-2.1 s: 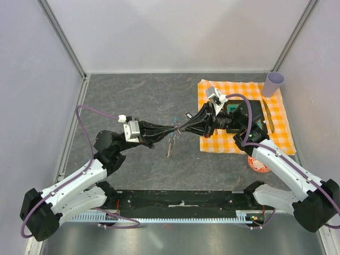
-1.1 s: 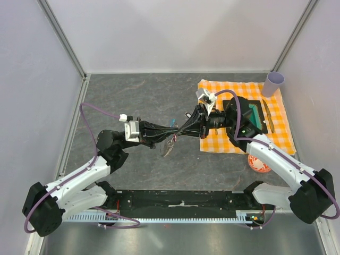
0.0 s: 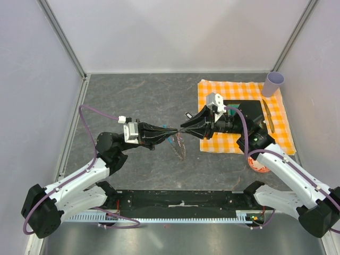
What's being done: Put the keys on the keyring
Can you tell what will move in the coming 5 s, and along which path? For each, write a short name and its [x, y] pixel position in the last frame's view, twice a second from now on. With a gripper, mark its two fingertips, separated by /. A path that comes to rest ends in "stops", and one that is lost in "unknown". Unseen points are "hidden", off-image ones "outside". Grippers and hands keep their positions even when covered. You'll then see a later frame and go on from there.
large metal keyring with blue handle: [175, 142] [173, 143] [175, 143] [175, 141] [175, 141] [176, 142] [176, 142] [179, 138] [183, 142] [184, 149] [184, 153]
key with red tag: [178, 138] [178, 138] [178, 137] [177, 137] [177, 137] [177, 136] [177, 136] [180, 131] [183, 136] [185, 146] [186, 148]
robot's left gripper: [177, 130]/[177, 130] [178, 130]/[178, 130] [178, 130]/[178, 130] [177, 128]/[177, 128] [177, 128]/[177, 128] [177, 128]/[177, 128] [177, 128]/[177, 128] [168, 118]/[172, 127] [172, 138]/[175, 146] [175, 140]/[177, 149] [179, 143]/[179, 149]
robot's right gripper: [181, 129]/[181, 125] [180, 131]/[180, 127] [180, 131]/[180, 128] [179, 137]/[179, 133] [179, 135]/[178, 132] [177, 132]/[177, 129] [176, 129]/[176, 129] [181, 125]/[181, 125] [184, 133]/[184, 133] [184, 141]/[184, 141] [183, 143]/[183, 143]

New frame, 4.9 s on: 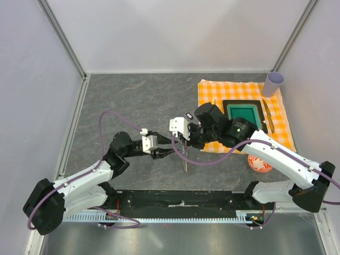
large metal keyring with blue handle: [184, 154] [179, 151] [183, 151] [181, 148] [181, 145] [182, 145] [180, 143] [181, 145] [180, 144] [179, 145] [181, 146]
key with red tag: [186, 148] [184, 149] [185, 148] [184, 142] stops
robot's left gripper: [178, 143]/[179, 149] [181, 144]/[181, 147] [182, 145]/[182, 145] [181, 137]/[181, 137] [181, 136]/[181, 136] stops
robot's right gripper: [183, 143]/[183, 143] [182, 144]/[182, 144] [183, 145]/[184, 139] [188, 139]/[191, 133] [184, 139]/[186, 134] [184, 137]/[185, 135] [184, 137]/[184, 137] [184, 138]/[184, 138] [183, 139]/[183, 138] stops

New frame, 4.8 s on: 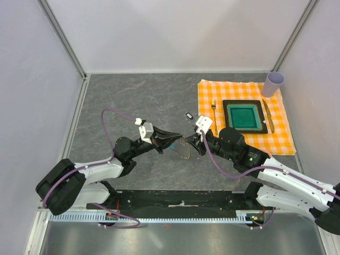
large metal keyring with blue handle: [181, 148] [182, 144] [179, 144] [180, 143] [182, 146] [174, 146] [176, 149] [178, 149] stops
key with red tag: [184, 140] [184, 140] [185, 139] [185, 139] [185, 140] [182, 144] [183, 145] [182, 146] stops
robot's left gripper: [182, 135]/[182, 135] [182, 134]/[182, 134] [183, 135]/[183, 135] [184, 136]/[184, 136] [184, 136]/[184, 136] [184, 135]/[184, 135] [182, 135]/[182, 135] [179, 137]/[179, 137] [180, 141]/[180, 141] stops
robot's right gripper: [185, 139]/[185, 139] [189, 140]/[190, 138] [187, 141]/[189, 137] [187, 139]/[189, 136] [186, 139]/[186, 139] [182, 139]/[182, 139] [187, 139]/[189, 135] [183, 141]/[186, 135] [181, 144]/[182, 139] [180, 143]/[181, 138] [179, 141]/[179, 141]

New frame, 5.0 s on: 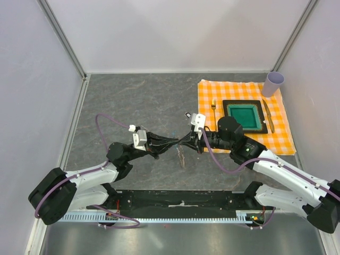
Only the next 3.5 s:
large metal keyring with blue handle: [180, 150] [174, 145] [142, 125] [148, 127] [152, 131] stops
key with red tag: [179, 147] [176, 147] [148, 126] [160, 138] [168, 148] stops
robot's left gripper: [179, 140]/[179, 140] [160, 125]/[168, 136] [123, 121]/[136, 126] [107, 127]/[123, 133] [108, 128]/[126, 134] [118, 125]/[137, 129] [108, 122]/[126, 121] [89, 129]/[108, 127]
robot's right gripper: [178, 141]/[178, 141] [175, 142]/[175, 142] [149, 119]/[149, 119] [158, 134]/[158, 134] [165, 144]/[171, 138] [189, 110]/[205, 105] [239, 103]/[261, 105] [251, 115]/[274, 119]

